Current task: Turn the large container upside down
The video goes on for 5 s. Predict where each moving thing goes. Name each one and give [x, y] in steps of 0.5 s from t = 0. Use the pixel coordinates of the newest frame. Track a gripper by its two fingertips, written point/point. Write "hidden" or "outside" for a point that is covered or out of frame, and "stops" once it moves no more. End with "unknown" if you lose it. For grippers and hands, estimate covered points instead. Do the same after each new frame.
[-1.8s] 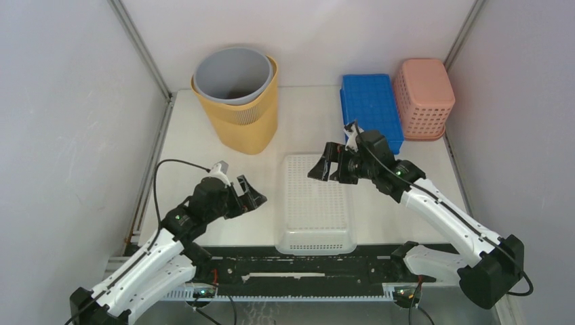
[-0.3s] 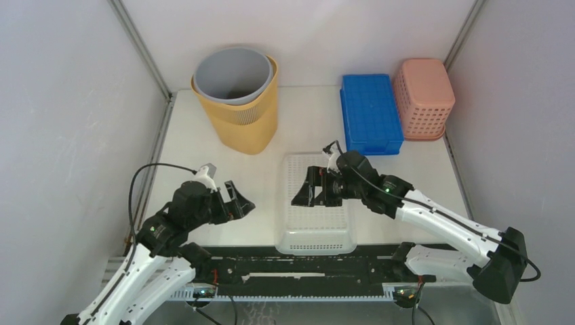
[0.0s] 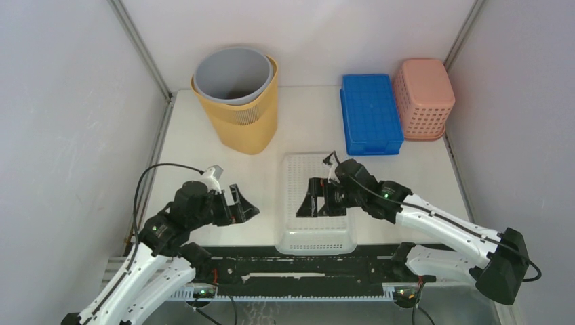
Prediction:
white perforated basket: [315, 204] [315, 204] [314, 199] [312, 186] [310, 175] [309, 168] [309, 167] [309, 167] [311, 159] [312, 145] [312, 139]
robot's left gripper: [238, 213]/[257, 210] [236, 214]/[255, 211] [232, 214]/[249, 208] [234, 213]/[253, 206] [238, 209]/[257, 204] [237, 209]/[256, 203] [237, 209]/[255, 203] [239, 208]/[258, 202] [238, 208]/[257, 202] [243, 203]/[263, 196] [244, 199]/[263, 192]
robot's right gripper: [298, 215]/[317, 214] [306, 230]/[327, 228] [307, 245]/[330, 242] [298, 242]/[321, 241] [269, 227]/[291, 226] [267, 218]/[289, 215] [267, 199]/[288, 193] [284, 228]/[307, 218] [287, 198]/[309, 197] [287, 172]/[309, 174] [274, 174]/[297, 173]

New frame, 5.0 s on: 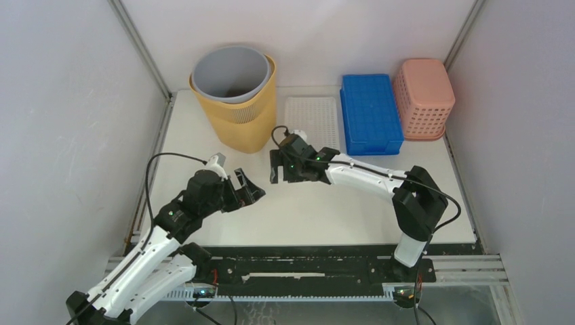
white perforated basket: [312, 138] [311, 133] [310, 127] [309, 121] [310, 120] [310, 119] [310, 119] [312, 120] [315, 120] stops
yellow slotted bin: [236, 103] [236, 103] [236, 103] [236, 103] [236, 103] [236, 103] [236, 103] [238, 109] [241, 119] [247, 135] [268, 152]
large gray bucket: [234, 91] [234, 91] [234, 91] [234, 91] [234, 91] [234, 91] [234, 91] [235, 98] [236, 111] [242, 129] [264, 146]
robot's left gripper: [244, 199]/[263, 192] [239, 202]/[259, 195] [235, 205]/[255, 198] [233, 207]/[253, 200] [231, 204]/[252, 197] [214, 148]/[239, 139] [200, 112]/[219, 92] [205, 114]/[217, 100] [203, 120]/[203, 120] [203, 141]/[203, 141] [224, 148]/[224, 148]
robot's right gripper: [273, 178]/[296, 176] [280, 176]/[302, 177] [282, 159]/[303, 163] [279, 150]/[299, 157] [291, 141]/[310, 144] [304, 175]/[324, 174] [302, 194]/[322, 192] [306, 198]/[326, 195] [306, 199]/[326, 197] [307, 196]/[327, 194] [317, 180]/[338, 178]

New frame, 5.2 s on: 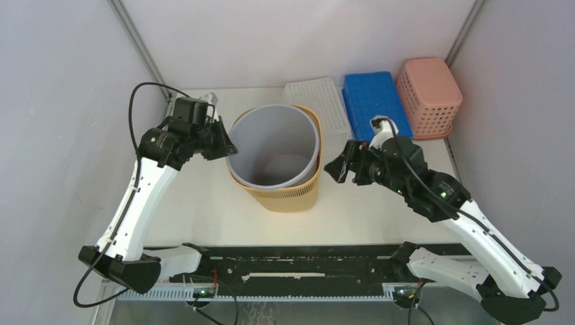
robot's left gripper: [235, 151]/[235, 151] [239, 148]/[244, 147] [236, 140]/[244, 139] [226, 143]/[234, 141] [223, 152]/[231, 150] [232, 174]/[239, 171] [235, 172]/[242, 170] [235, 159]/[243, 156] [229, 153]/[238, 151] stops
robot's right gripper: [327, 166]/[349, 166] [334, 156]/[355, 156] [325, 147]/[346, 148] [321, 138]/[338, 137] [315, 124]/[330, 121] [305, 126]/[318, 122] [307, 130]/[314, 127] [317, 138]/[323, 137] [312, 143]/[322, 141] [308, 142]/[323, 139] [306, 145]/[319, 142]

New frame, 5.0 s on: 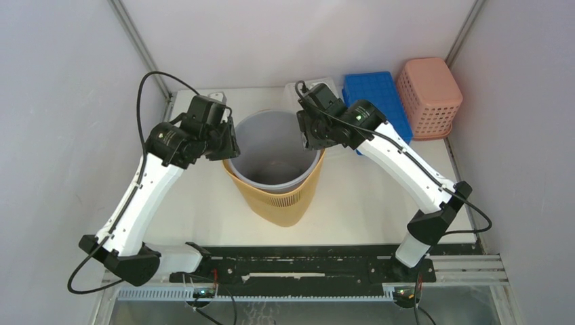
yellow slotted bin: [276, 168] [273, 163] [270, 159] [268, 151] [267, 146] [267, 146] [267, 146] [267, 146] [267, 146] [265, 146] [251, 145]
large gray bucket: [276, 159] [273, 150] [270, 142] [269, 123] [264, 107] [267, 104] [277, 103] [304, 104] [325, 112] [333, 125] [329, 138]
robot's left gripper: [230, 152]/[238, 151] [232, 151]/[232, 151] [227, 134]/[228, 134] [224, 114]/[225, 114] [213, 104]/[213, 104] [208, 101]/[209, 101] [220, 97]/[220, 98] [254, 97]/[254, 97] [276, 107]/[277, 107] [289, 125]/[289, 125] [287, 137]/[287, 137]
robot's right gripper: [306, 145]/[319, 142] [315, 142]/[315, 142] [314, 127]/[314, 127] [319, 110]/[319, 110] [318, 100]/[318, 100] [323, 98]/[323, 98] [335, 103]/[335, 103] [364, 106]/[364, 106] [382, 116]/[382, 116] [382, 124]/[382, 124] [377, 126]/[377, 126]

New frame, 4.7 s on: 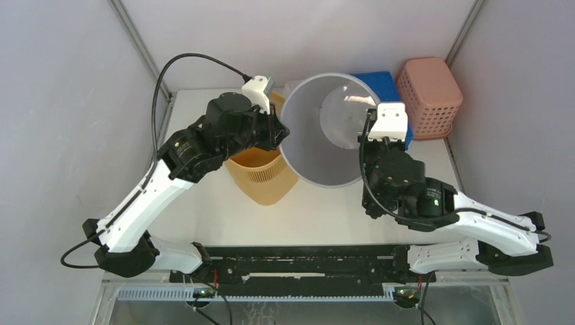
yellow slotted bin: [257, 146] [246, 145] [246, 143] stops
large gray bucket: [332, 130] [327, 144] [321, 165] [313, 179] [309, 182] [307, 185] [305, 189] [298, 196] [291, 205] stops
robot's left gripper: [289, 132]/[289, 132] [287, 147]/[287, 147] [280, 173]/[281, 173] [274, 173]/[288, 178] [264, 165]/[282, 172] [259, 178]/[282, 187] [244, 172]/[269, 178] [235, 179]/[257, 179] [231, 179]/[253, 178] [236, 180]/[258, 179] [234, 180]/[258, 179]
robot's right gripper: [381, 125]/[381, 125] [372, 137]/[372, 137] [359, 164]/[359, 164] [353, 173]/[357, 172] [344, 171]/[349, 171] [343, 168]/[347, 167] [339, 167]/[352, 165] [339, 165]/[356, 162] [339, 165]/[356, 163] [320, 181]/[336, 175] [325, 179]/[328, 178]

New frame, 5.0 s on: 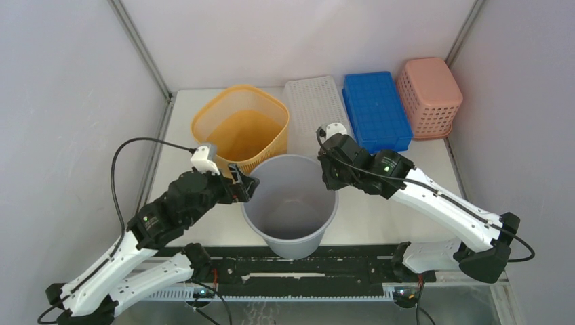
yellow slotted bin: [242, 141] [242, 141] [242, 141] [243, 138] [243, 128] [244, 119] [247, 110] [248, 95] [248, 86] stops
large gray bucket: [291, 206] [302, 196] [312, 190] [317, 190] stops
robot's left gripper: [234, 180]/[258, 179] [230, 180]/[253, 179] [229, 180]/[253, 178] [226, 182]/[251, 175] [220, 175]/[244, 166] [214, 173]/[238, 162] [210, 159]/[232, 146] [211, 140]/[230, 125] [215, 127]/[233, 111] [211, 131]/[231, 116] [219, 159]/[241, 148]
robot's right gripper: [325, 178]/[328, 177] [333, 174]/[335, 174] [343, 167]/[362, 164] [343, 166]/[368, 162] [344, 167]/[368, 164] [344, 168]/[368, 164] [346, 172]/[371, 168] [352, 172]/[377, 169] [361, 168]/[386, 166] [357, 178]/[377, 177] [355, 179]/[366, 179]

